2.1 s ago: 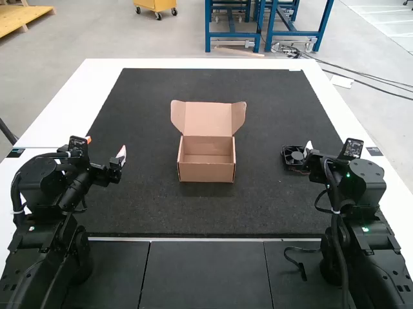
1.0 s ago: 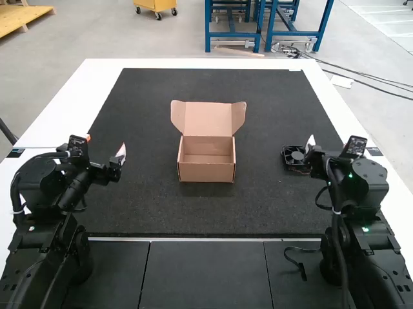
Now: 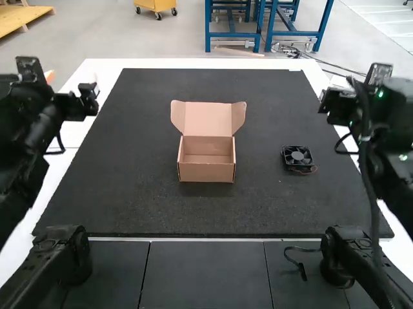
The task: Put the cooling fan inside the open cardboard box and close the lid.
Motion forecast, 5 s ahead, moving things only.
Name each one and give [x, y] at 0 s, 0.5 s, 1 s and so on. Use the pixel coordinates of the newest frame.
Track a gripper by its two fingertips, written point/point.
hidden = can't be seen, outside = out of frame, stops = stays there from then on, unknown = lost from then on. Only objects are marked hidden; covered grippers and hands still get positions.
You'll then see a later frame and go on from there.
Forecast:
left gripper: [96, 75]/[54, 71] [130, 77]/[94, 71] [176, 93]/[146, 81] [187, 119]/[159, 102] [184, 125]/[157, 105] [184, 130]/[158, 107] [187, 130]/[161, 108] [191, 130]/[165, 109] [193, 131]/[167, 110] [193, 130]/[167, 110] [190, 129]/[163, 109]
right gripper: [323, 92]/[358, 94] [319, 77]/[353, 81] [318, 90]/[351, 93] [318, 115]/[351, 118] [316, 135]/[346, 138] [313, 149]/[343, 151] [311, 152]/[340, 154] [309, 155]/[337, 157] [308, 157]/[333, 160] [311, 158]/[323, 162] [314, 155]/[317, 158]

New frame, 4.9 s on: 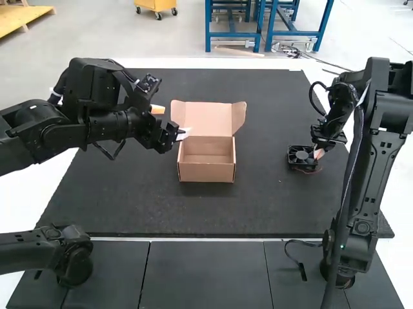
black cooling fan: [302, 158] [303, 150] [303, 141] [293, 130] [263, 121] [230, 123] [219, 128] [212, 132] [205, 136] [204, 140] [205, 149]
left gripper: [192, 129]/[165, 109] [184, 126]/[156, 109] [177, 125]/[148, 111] [170, 126]/[142, 115] [166, 126]/[138, 117] [159, 126]/[130, 118] [153, 127]/[123, 120] [153, 132]/[122, 122] [152, 136]/[122, 125] stops
right gripper: [314, 156]/[316, 160] [316, 147]/[318, 151] [317, 139]/[319, 143] [309, 128]/[311, 133] [278, 120]/[282, 125] [246, 121]/[249, 126] [233, 125]/[237, 129] [225, 128]/[228, 133] [218, 131]/[220, 136] [217, 136]/[219, 140] [216, 144]/[220, 148]

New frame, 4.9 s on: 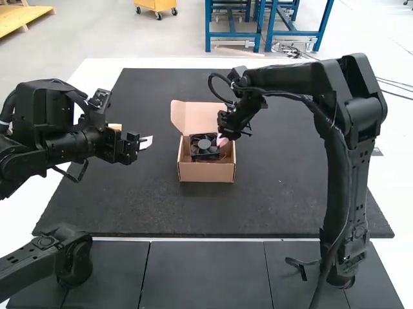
black cooling fan: [205, 147] [205, 158] [206, 162] stops
left gripper: [153, 138]/[122, 126] [153, 137]/[122, 125] [155, 132]/[124, 122] [165, 122]/[138, 115] [170, 118]/[149, 114] [169, 115]/[156, 113] [168, 113]/[160, 112] [169, 110]/[163, 110] [172, 108]/[167, 108] [176, 107]/[172, 107] [183, 109]/[179, 109]
right gripper: [217, 143]/[219, 147] [213, 149]/[222, 153] [204, 136]/[222, 143] [218, 113]/[239, 118] [234, 117]/[248, 117] [234, 112]/[242, 111] [232, 108]/[236, 109] [231, 109]/[235, 110] [231, 109]/[234, 110] [233, 109]/[236, 111] [237, 109]/[239, 111]

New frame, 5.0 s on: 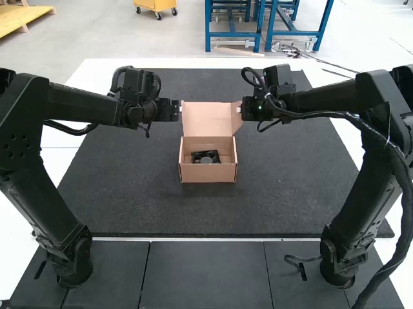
brown cardboard box with lid: [208, 142] [208, 142] [208, 142] [208, 141] [207, 140] [207, 139] [207, 144] [207, 148] [207, 151] stops
left gripper: [183, 109]/[179, 109] [182, 111]/[178, 111] [182, 113]/[178, 113] [184, 120]/[180, 120] [183, 124]/[180, 123] [183, 127]/[179, 127] [182, 133]/[178, 132] [182, 139]/[178, 138] [183, 147]/[179, 145] [179, 146]/[176, 145] [173, 140]/[170, 139]
right gripper: [237, 109]/[239, 111] [236, 110]/[239, 111] [232, 111]/[235, 113] [231, 116]/[233, 117] [229, 125]/[231, 127] [228, 134]/[230, 136] [228, 141]/[230, 143] [229, 148]/[231, 150] [229, 153]/[231, 155] [217, 155]/[219, 157] [214, 149]/[216, 152]

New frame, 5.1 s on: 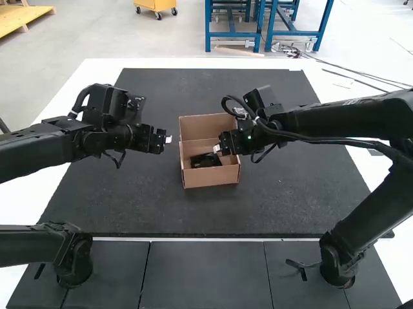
brown cardboard box with lid: [209, 151] [209, 151] [209, 151] [209, 151] [209, 151] [210, 152] [210, 155] [210, 158] [210, 161] stops
left gripper: [172, 139]/[169, 137] [172, 136]/[170, 134] [177, 120]/[175, 118] [183, 112]/[181, 110] [190, 112]/[187, 110] [196, 116]/[193, 115] [198, 122]/[196, 121] [204, 129]/[201, 127] [207, 139]/[205, 137] [206, 151]/[204, 148] [207, 157]/[205, 155]
right gripper: [214, 148]/[216, 151] [223, 161]/[225, 163] [226, 153]/[228, 156] [228, 146]/[230, 148] [228, 131]/[230, 134] [226, 120]/[228, 123] [227, 121]/[229, 123] [229, 120]/[231, 123] [230, 120]/[232, 123] [230, 125]/[232, 127] [231, 130]/[233, 133]

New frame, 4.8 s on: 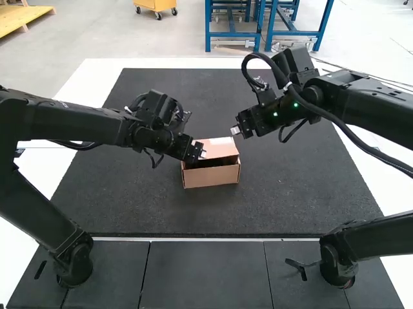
left gripper: [206, 154]/[205, 152] [208, 161]/[206, 159] [206, 162]/[204, 159] [194, 122]/[176, 114] [155, 86]/[120, 82] [118, 82]/[78, 83] [123, 107]/[85, 104] [124, 123]/[86, 118] [118, 134]/[80, 130] [115, 140]/[76, 138] [113, 141]/[74, 140]
right gripper: [231, 129]/[233, 132] [231, 132]/[233, 134] [232, 132]/[234, 135] [239, 118]/[242, 121] [258, 103]/[265, 104] [280, 106]/[296, 105] [293, 128]/[322, 127] [300, 134]/[333, 134] [300, 132]/[334, 133] [298, 137]/[332, 139] [297, 142]/[330, 145]

